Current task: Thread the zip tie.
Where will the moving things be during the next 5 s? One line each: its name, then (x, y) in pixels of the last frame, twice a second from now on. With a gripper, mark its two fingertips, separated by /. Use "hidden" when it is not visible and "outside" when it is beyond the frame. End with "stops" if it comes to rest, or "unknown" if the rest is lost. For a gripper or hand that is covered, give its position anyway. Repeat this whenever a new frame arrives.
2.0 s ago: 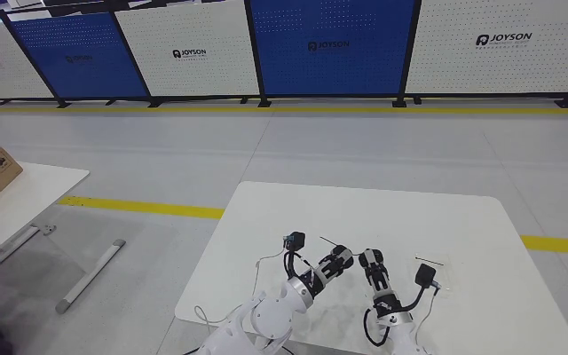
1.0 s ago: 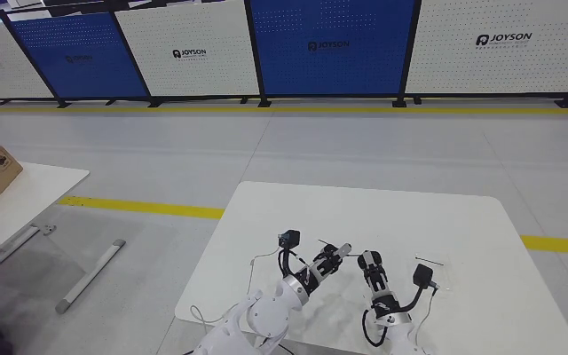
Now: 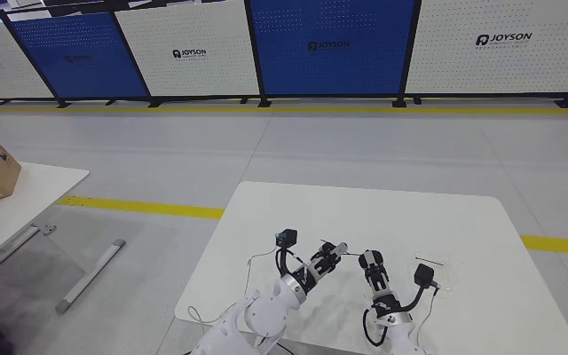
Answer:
black zip tie: (335, 247) (334, 248) (334, 247) (333, 246) (329, 239) (328, 238) (326, 236) stops
black zip tie: (362, 255) (362, 255) (362, 255) (361, 253) (357, 241) (356, 239) (354, 237) (351, 235) (352, 233) stops
left gripper: (345, 244)/(336, 251) (341, 248)/(339, 251) (340, 248)/(339, 251) (340, 248)/(339, 250) (335, 240)/(334, 242) (334, 239)/(333, 241) (332, 237)/(331, 240) stops
right gripper: (367, 252)/(368, 255) (367, 252)/(368, 255) (367, 252)/(368, 255) (365, 249)/(367, 255) (376, 244)/(380, 262) (374, 242)/(382, 263) (368, 246)/(383, 261) (362, 250)/(385, 259) (354, 255)/(386, 253) (346, 259)/(387, 248) (343, 260)/(386, 247)

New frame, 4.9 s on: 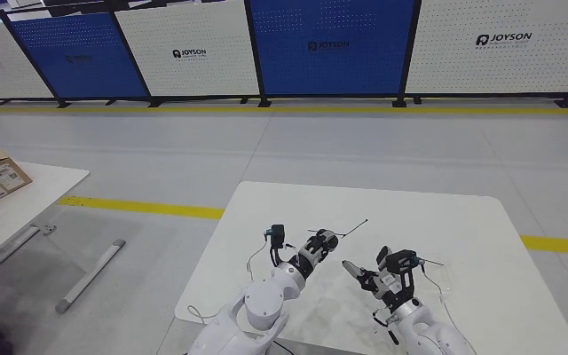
black zip tie: (326, 233) (328, 233) (331, 235) (333, 237) (335, 239) (337, 242) (337, 243) (337, 243) (337, 242) (336, 241) (333, 236)
black zip tie: (353, 231) (356, 231) (359, 233) (362, 235) (364, 238) (365, 243) (365, 245) (365, 243) (359, 243) (358, 242) (351, 241)
left gripper: (333, 233)/(332, 236) (335, 233)/(335, 236) (338, 235)/(337, 238) (340, 237)/(339, 240) (342, 240)/(341, 243) (344, 242)/(343, 245) (344, 244)/(343, 247) (345, 244)/(344, 246) (345, 243)/(344, 246) (344, 241)/(343, 244) (341, 236)/(340, 239)
right gripper: (343, 261)/(385, 247) (346, 256)/(389, 248) (345, 254)/(377, 246) (345, 251)/(367, 245) (346, 251)/(362, 245) (348, 250)/(359, 246) (350, 248)/(357, 247) stops

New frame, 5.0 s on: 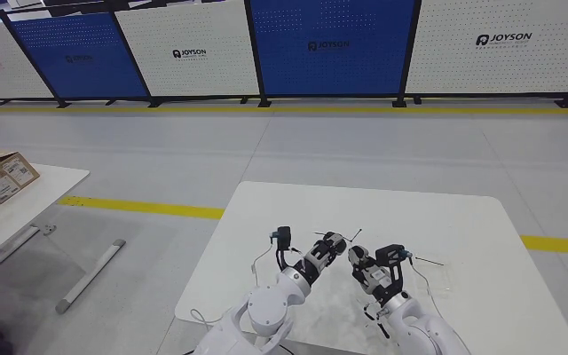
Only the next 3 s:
black zip tie: (333, 236) (331, 233) (330, 231) (328, 228) (321, 228) (312, 228) (307, 227)
black zip tie: (351, 241) (351, 242) (351, 243) (348, 242) (335, 240) (322, 239) (316, 237)
left gripper: (341, 236)/(340, 239) (339, 233)/(339, 236) (338, 231)/(337, 233) (335, 228)/(334, 231) (327, 228)/(326, 231) (317, 228)/(317, 231) (311, 226)/(311, 229)
right gripper: (351, 249)/(354, 249) (351, 250)/(355, 249) (352, 250)/(355, 249) (353, 248)/(361, 247) (365, 247)/(389, 245) (391, 247)/(430, 248) (410, 242)/(449, 248)

